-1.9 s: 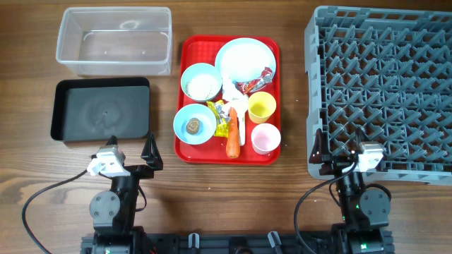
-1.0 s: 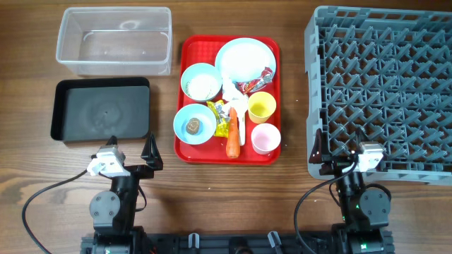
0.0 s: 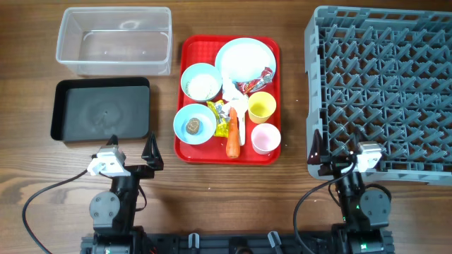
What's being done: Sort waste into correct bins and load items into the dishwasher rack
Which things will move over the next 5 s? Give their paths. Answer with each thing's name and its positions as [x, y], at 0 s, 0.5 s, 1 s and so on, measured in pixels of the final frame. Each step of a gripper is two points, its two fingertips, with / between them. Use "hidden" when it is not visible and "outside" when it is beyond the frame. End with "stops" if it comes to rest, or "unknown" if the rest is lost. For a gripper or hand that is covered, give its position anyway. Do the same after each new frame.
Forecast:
light blue bowl: [194, 124] [194, 124] [194, 124] [194, 124] [194, 124] [194, 124] [194, 124] [194, 124] [193, 125] [185, 115] [131, 103]
brown food scrap: [193, 126] [193, 126] [193, 126] [193, 126] [193, 126] [193, 126] [193, 126] hidden [191, 128] [181, 118] [129, 106]
robot's left gripper: [115, 135]/[150, 132] [106, 129]/[144, 128] [107, 105]/[147, 102] [135, 105]/[169, 96] [149, 117]/[178, 106] [168, 112]/[187, 110] [189, 122]/[202, 122] [208, 131]/[222, 134] [213, 132]/[214, 132] [208, 120]/[208, 120] [144, 90]/[144, 90]
robot's right gripper: [316, 130]/[352, 128] [322, 129]/[366, 119] [316, 103]/[361, 84] [298, 89]/[333, 80] [290, 94]/[322, 85] stops

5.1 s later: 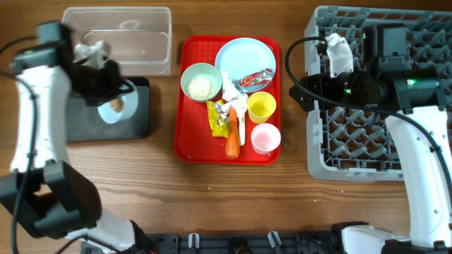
light blue bowl: [118, 101] [107, 105] [125, 96] [143, 86] [172, 105] [190, 122] [192, 133] [193, 137] stops
brown food scrap: [117, 104] hidden hidden [84, 119] stops
robot's left gripper: [132, 90]/[132, 90] [109, 93]/[109, 93] [107, 81]/[107, 81] [118, 75]/[118, 75] [196, 108]/[196, 108] [208, 128]/[208, 128] [212, 140]/[212, 140] [201, 139]/[220, 143] [212, 110]/[232, 116] [218, 117]/[229, 122] [223, 121]/[223, 121]

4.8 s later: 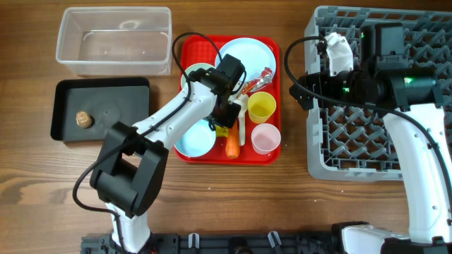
yellow wrapper: [219, 118] [217, 119] [217, 119] [217, 119] [219, 119] [220, 114] [215, 94] hidden [124, 57] stops
robot's left gripper: [224, 120]/[224, 120] [227, 96]/[227, 96] [211, 91]/[221, 95] [217, 115]/[228, 121] [219, 123]/[229, 128] [225, 129]/[225, 129] [225, 94]/[225, 94] [145, 18]/[145, 18] [130, 32]/[162, 31] [193, 63]/[220, 66] [224, 84]/[249, 83]

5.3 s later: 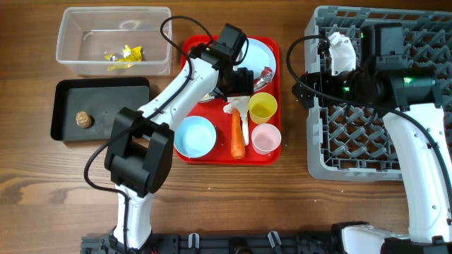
crumpled white napkin: [234, 95] [236, 96] [235, 91] [230, 80] [226, 71] hidden [131, 41] stops
robot's left gripper: [227, 92]/[251, 90] [228, 97]/[246, 95] [236, 99]/[247, 98] [238, 103]/[238, 103] [209, 52]/[209, 52] [125, 22]/[136, 18] [131, 37]/[162, 25] [192, 57]/[225, 57] [232, 67]/[259, 77] [241, 75]/[264, 85] [247, 79]/[258, 84]

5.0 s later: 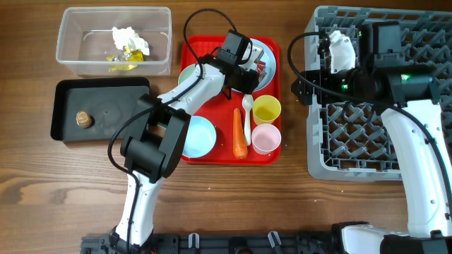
red wrapper: [256, 76] [257, 74] [212, 50] [139, 13] [152, 47] hidden hidden [152, 47] stops
robot's left gripper: [248, 79]/[258, 84] [256, 82]/[256, 82] [217, 22]/[217, 22] [133, 19]/[151, 17] [136, 39]/[168, 35] [174, 69]/[209, 72] [188, 86]/[221, 88] [197, 114]/[231, 112] [146, 103]/[178, 87] [153, 120]/[188, 113] [186, 138]/[218, 141]
robot's right gripper: [293, 88]/[326, 83] [293, 88]/[326, 83] [293, 88]/[326, 83] [293, 88]/[326, 83] [292, 88]/[326, 84] [292, 89]/[326, 85] [292, 91]/[326, 87] [288, 86]/[321, 82] [225, 98]/[255, 86] [226, 89]/[257, 83] [252, 83]/[284, 82]

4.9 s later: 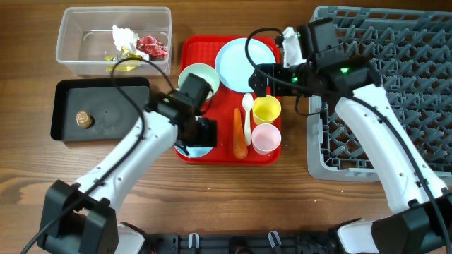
green bowl of rice: [198, 83] [198, 83] [198, 83] [198, 83] [198, 83] [198, 82] [198, 82] [193, 79] [178, 79] [150, 70] [134, 68]
robot's left gripper: [178, 139]/[210, 139] [190, 137]/[220, 141] [148, 118]/[184, 110] [137, 123]/[173, 112] [138, 123]/[173, 112] [138, 124]/[173, 113] [139, 124]/[174, 113] [114, 114]/[146, 95] [75, 119]/[98, 91] [51, 130]/[70, 98] [52, 131]/[71, 99]
robot's right gripper: [250, 82]/[282, 81] [252, 84]/[284, 81] [208, 69]/[237, 64] [199, 75]/[225, 76] [204, 81]/[221, 84] [214, 87]/[214, 87] [218, 87]/[218, 87] [217, 80]/[218, 80] [207, 71]/[208, 71] [164, 58]/[164, 58] [152, 59]/[152, 59]

